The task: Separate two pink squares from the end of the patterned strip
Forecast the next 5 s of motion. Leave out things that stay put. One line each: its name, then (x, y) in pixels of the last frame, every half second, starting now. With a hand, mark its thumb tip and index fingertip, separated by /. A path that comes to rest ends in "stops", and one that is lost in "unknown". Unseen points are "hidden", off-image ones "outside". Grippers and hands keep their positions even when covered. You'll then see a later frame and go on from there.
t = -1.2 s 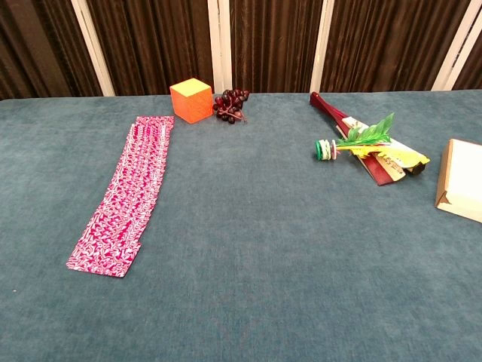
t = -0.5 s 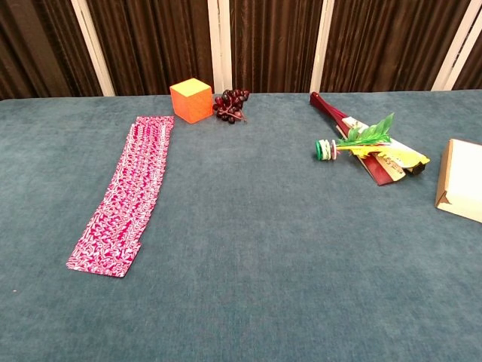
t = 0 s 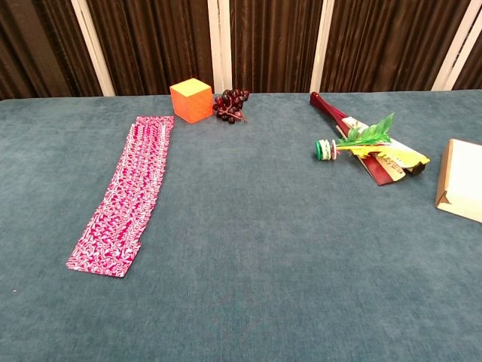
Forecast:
pink patterned card: (103, 256) (103, 256) (103, 256) (103, 256) (103, 256) (102, 257) (94, 257) (60, 258) (34, 258) (30, 258) (30, 258)
five-fingered robot hand: outside outside (0, 253)/(4, 213) (12, 266)/(49, 230) (27, 279)/(89, 245) (35, 285)/(97, 253) (24, 291)/(87, 257) (4, 294)/(53, 260) outside outside (0, 270)/(50, 238)

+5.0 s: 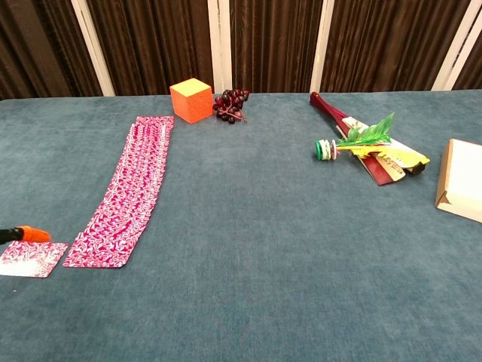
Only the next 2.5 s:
pink patterned card: (100, 250) (100, 250) (100, 252) (98, 260) (89, 290) (79, 311)
five-fingered robot hand: (0, 270)/(50, 238) (23, 274)/(88, 244) (40, 281)/(102, 251) (34, 298)/(102, 262) (11, 334)/(89, 292) (19, 319)/(88, 289)

